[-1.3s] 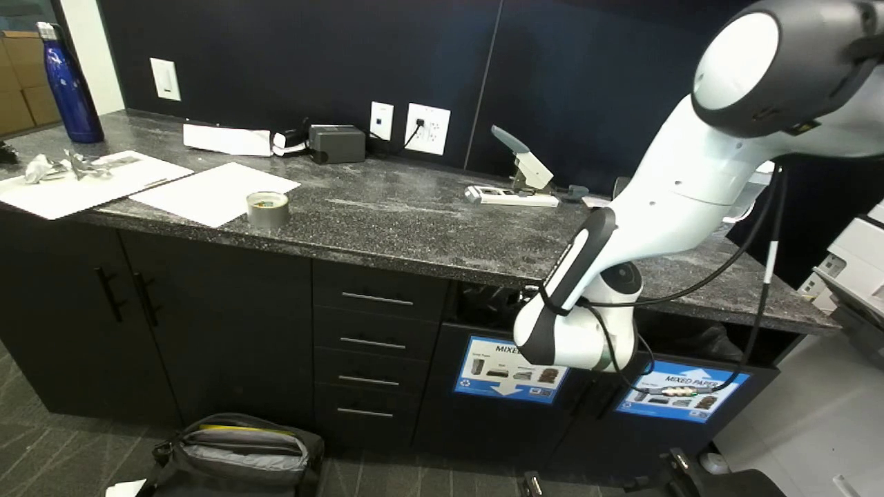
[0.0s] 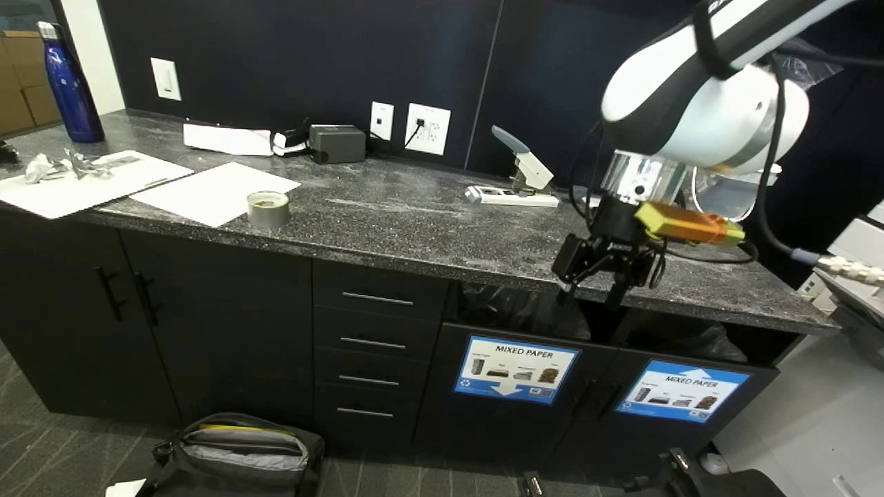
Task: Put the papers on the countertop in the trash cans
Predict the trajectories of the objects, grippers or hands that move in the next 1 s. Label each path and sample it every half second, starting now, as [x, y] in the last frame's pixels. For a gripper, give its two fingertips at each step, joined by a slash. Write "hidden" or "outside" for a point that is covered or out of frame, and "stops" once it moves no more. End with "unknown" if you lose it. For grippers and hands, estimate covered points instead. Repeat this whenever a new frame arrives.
gripper: [611, 305]/[567, 304] [695, 226]/[648, 221] [742, 199]/[692, 199]

